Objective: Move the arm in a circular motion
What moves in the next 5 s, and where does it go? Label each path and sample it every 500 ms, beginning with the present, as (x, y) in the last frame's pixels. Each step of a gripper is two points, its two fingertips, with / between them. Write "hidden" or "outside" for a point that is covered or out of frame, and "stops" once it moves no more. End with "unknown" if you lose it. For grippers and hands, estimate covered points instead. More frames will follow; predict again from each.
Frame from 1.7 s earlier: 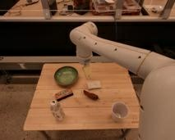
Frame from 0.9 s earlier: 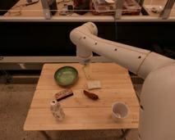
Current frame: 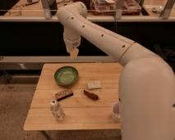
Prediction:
robot's right gripper: (72, 60)/(67, 51) (97, 56)/(97, 54) (109, 69)/(109, 68) (110, 71)/(110, 70) (121, 89)/(120, 88) (112, 108)/(112, 106) (81, 109)/(80, 108) (72, 88)/(72, 87) (87, 77)/(87, 76) (112, 84)/(112, 83) (113, 95)/(113, 94)

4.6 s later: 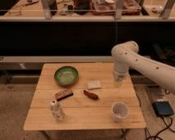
robot's right gripper: (115, 86)/(115, 85) (111, 98)/(110, 97) (85, 102)/(84, 101) (72, 86)/(71, 85) (88, 77)/(88, 76) (111, 79)/(111, 78) (116, 93)/(116, 92) (98, 105)/(98, 104) (72, 97)/(71, 96) (74, 79)/(74, 78) (100, 75)/(100, 74)

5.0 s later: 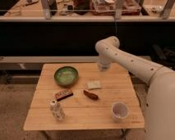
robot's right gripper: (100, 75)/(100, 74) (120, 84)/(120, 83) (111, 98)/(111, 97) (84, 104)/(84, 103) (68, 84)/(68, 83) (84, 71)/(84, 70) (109, 69)/(109, 68) (126, 87)/(126, 86) (110, 102)/(110, 101) (74, 108)/(73, 107) (69, 86)/(69, 85)

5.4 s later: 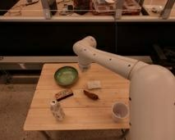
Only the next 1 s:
robot's right gripper: (81, 75)/(81, 74) (104, 75)/(104, 74) (114, 79)/(114, 78)

